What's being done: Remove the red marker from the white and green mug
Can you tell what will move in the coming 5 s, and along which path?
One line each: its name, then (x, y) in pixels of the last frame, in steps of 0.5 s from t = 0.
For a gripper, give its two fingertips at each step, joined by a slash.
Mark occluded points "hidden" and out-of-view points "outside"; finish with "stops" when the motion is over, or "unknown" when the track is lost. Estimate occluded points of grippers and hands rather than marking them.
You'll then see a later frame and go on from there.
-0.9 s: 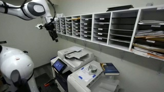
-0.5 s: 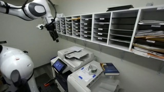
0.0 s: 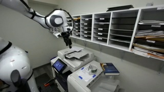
gripper: (71, 48)/(67, 46) (82, 55)/(76, 54) (85, 57)/(78, 56) (85, 59)/(78, 58) (92, 62)/(85, 62) (94, 63)/(87, 64) (94, 64)/(87, 64) (94, 65)/(89, 65) (93, 66)/(90, 67) (93, 67)/(90, 67) (92, 67)/(91, 68)

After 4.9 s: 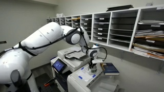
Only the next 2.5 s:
red-capped marker: (92, 68) (93, 66) (89, 64) (82, 68) (80, 73) (79, 76)
gripper: (92, 68)/(91, 68) (93, 64)/(92, 65) (89, 62)/(88, 62) (80, 67)/(79, 67) (81, 71)/(80, 72) (83, 70)/(80, 71)

